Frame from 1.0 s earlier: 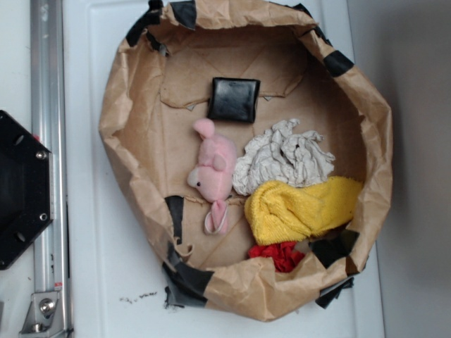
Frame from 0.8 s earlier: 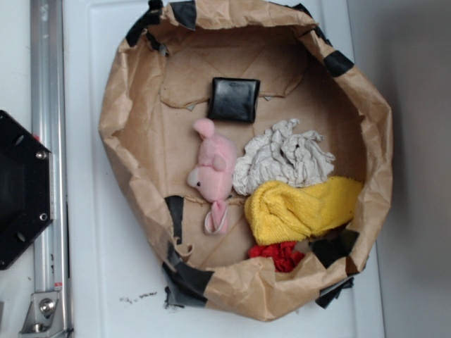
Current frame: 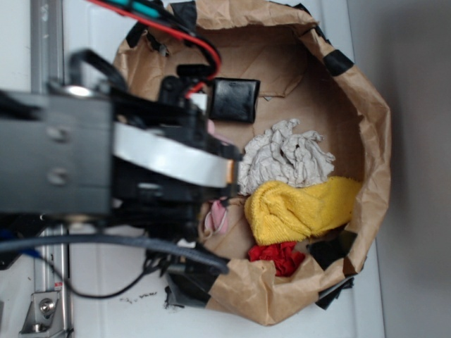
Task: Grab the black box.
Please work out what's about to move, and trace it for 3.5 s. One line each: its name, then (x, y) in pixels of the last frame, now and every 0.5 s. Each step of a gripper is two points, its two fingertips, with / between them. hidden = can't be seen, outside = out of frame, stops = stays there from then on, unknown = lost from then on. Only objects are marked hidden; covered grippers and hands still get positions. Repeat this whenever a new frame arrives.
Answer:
robot's right gripper: (191, 114)/(194, 194) (209, 67)/(209, 133) (220, 43)/(224, 103) (219, 51)/(226, 110) (250, 91)/(256, 147) (249, 102)/(250, 157) (249, 101)/(252, 153) (218, 106)/(227, 175)

